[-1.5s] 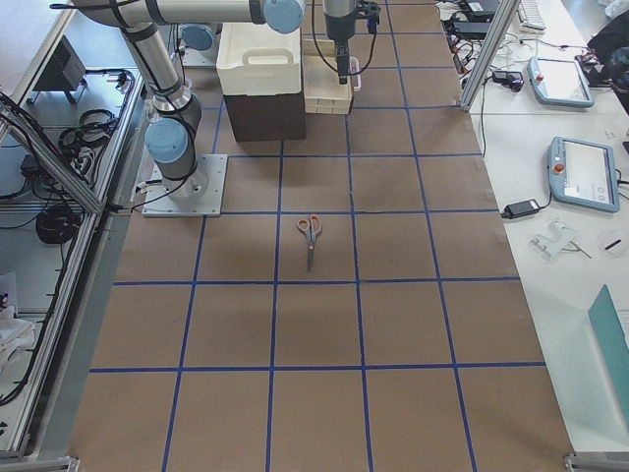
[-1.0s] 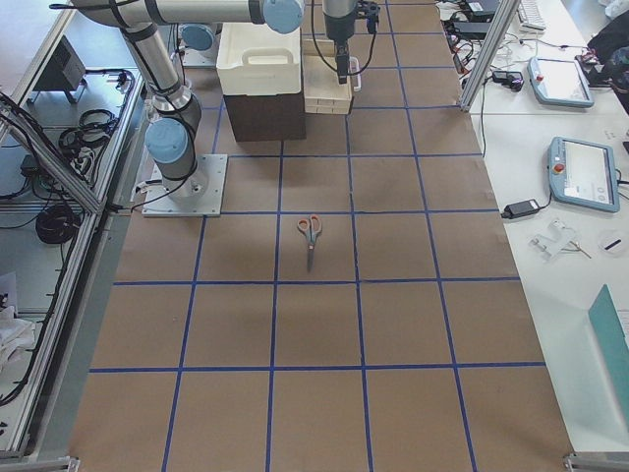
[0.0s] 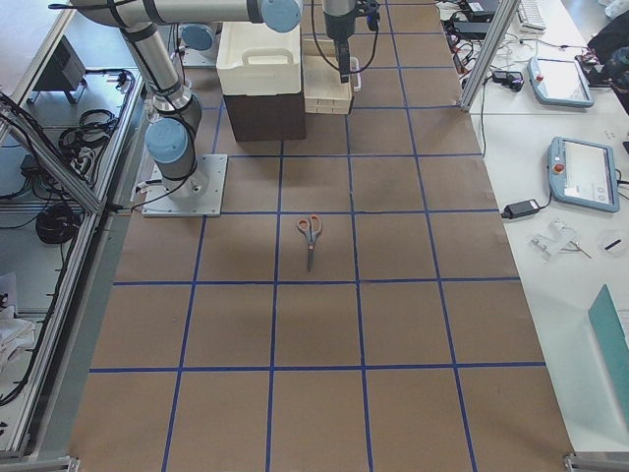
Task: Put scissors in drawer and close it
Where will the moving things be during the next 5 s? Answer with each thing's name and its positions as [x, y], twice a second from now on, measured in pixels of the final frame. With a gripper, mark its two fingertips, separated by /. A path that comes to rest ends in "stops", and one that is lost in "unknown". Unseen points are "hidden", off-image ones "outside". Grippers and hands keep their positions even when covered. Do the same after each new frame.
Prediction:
robot's right gripper: [342, 61]/[345, 82] [340, 82]/[351, 101] [327, 127]/[348, 146] [296, 187]/[322, 203] [288, 225]/[315, 234] [288, 240]/[315, 246] [289, 241]/[316, 244] [292, 242]/[320, 243] [296, 244]/[323, 245] [301, 241]/[326, 241] [301, 240]/[324, 241]

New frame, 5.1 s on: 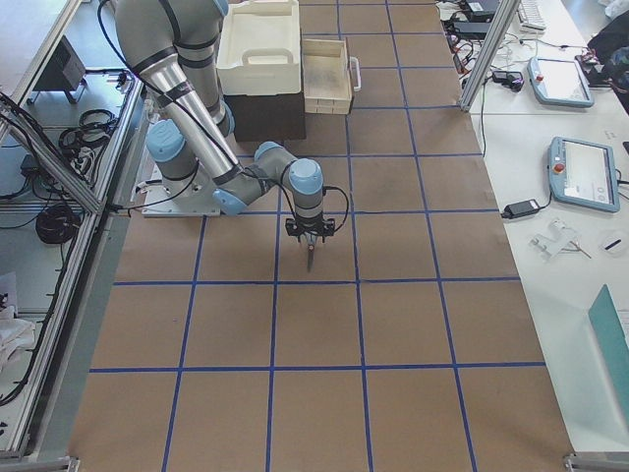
orange-handled scissors: [310, 238] [310, 238] [310, 238] [310, 238] [310, 238] [310, 238] [310, 238] [310, 239] [312, 237] [320, 229] [327, 217]
robot's right gripper: [301, 240]/[323, 241] [301, 240]/[322, 241] [299, 240]/[320, 240] [301, 240]/[319, 241] [303, 241]/[318, 241] [303, 240]/[316, 241] [303, 240]/[316, 241] [305, 241]/[314, 241] [305, 242]/[315, 243] [311, 242]/[322, 242] [323, 221]/[334, 221]

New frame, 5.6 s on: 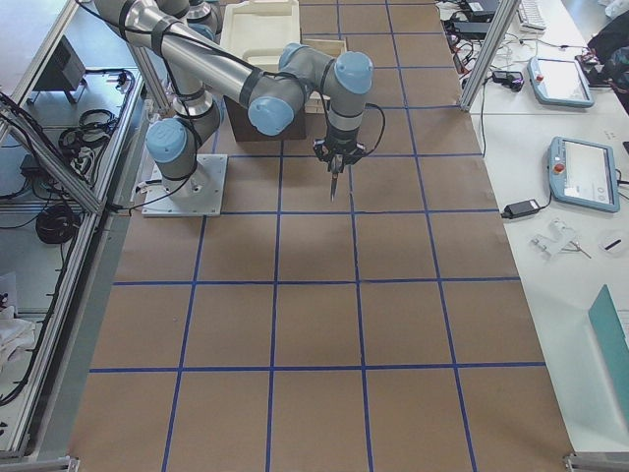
orange-handled scissors: [336, 169] [336, 131] [335, 93] [331, 70] [328, 65] [326, 64] [324, 66] [322, 71] stops
robot's right gripper: [330, 171]/[341, 172] [332, 131]/[342, 131] [330, 94]/[340, 94] [327, 70]/[336, 71] [324, 64]/[332, 65] [322, 65]/[331, 65] [320, 67]/[329, 67] [318, 65]/[326, 66] [313, 64]/[328, 65] [317, 60]/[335, 61] [326, 49]/[346, 54]

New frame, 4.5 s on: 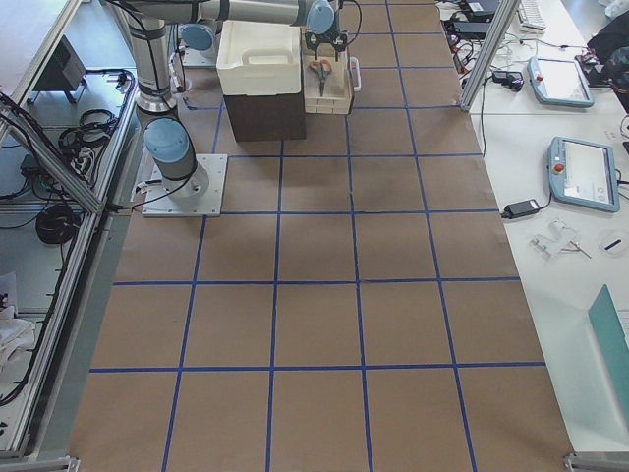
robot's left gripper: outside outside outside outside outside/[379, 8] [384, 12]/[385, 24] [387, 36]/[388, 49] [378, 55]/[379, 69] [372, 63]/[373, 77] [361, 61]/[362, 75] [359, 60]/[360, 74]
robot's right gripper: [317, 59]/[335, 61] [327, 49]/[347, 54] [327, 35]/[345, 46] [320, 29]/[331, 45] [322, 35]/[329, 52] [339, 52]/[341, 72] [339, 55]/[340, 75] [332, 55]/[333, 75] stops

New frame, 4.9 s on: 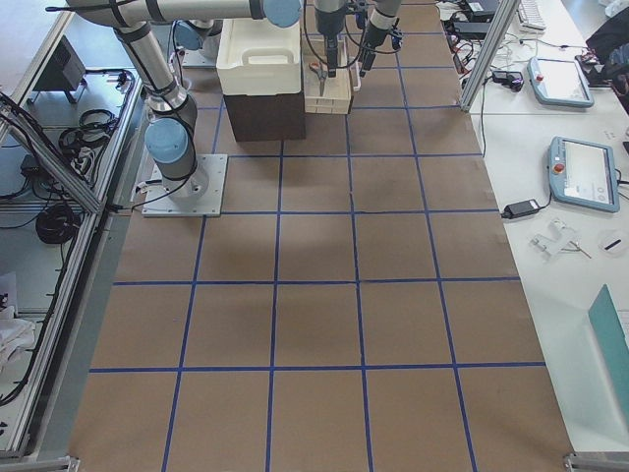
orange-handled scissors: [321, 75] [317, 74] [313, 74] [306, 74] [302, 74] hidden hidden hidden hidden hidden hidden
wooden drawer with white handle: [326, 77] [323, 76] [319, 75] [312, 74] [307, 74] [303, 74] [300, 74] [296, 74] [293, 74] [288, 74] [284, 74]
robot's left gripper: [360, 61]/[361, 74] [356, 57]/[357, 71] [352, 55]/[352, 69] [347, 53]/[348, 66] [337, 51]/[337, 64] [329, 47]/[330, 62] [324, 45]/[326, 60] [319, 44]/[321, 59] [314, 43]/[316, 58] [308, 42]/[310, 58] [304, 42]/[306, 57]
robot's right gripper: [331, 57]/[332, 76] [332, 56]/[333, 76] [338, 53]/[340, 73] [346, 54]/[348, 74] stops

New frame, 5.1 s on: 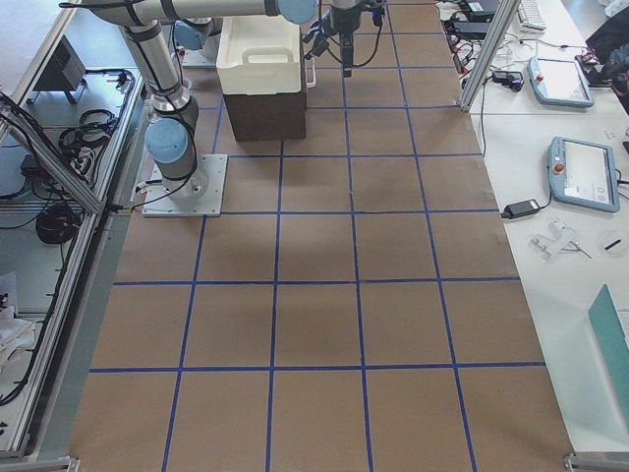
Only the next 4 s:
robot's left gripper: [304, 42]/[305, 57] [301, 40]/[303, 55] [305, 38]/[307, 52] [318, 24]/[322, 37] outside/[343, 3] outside outside stops

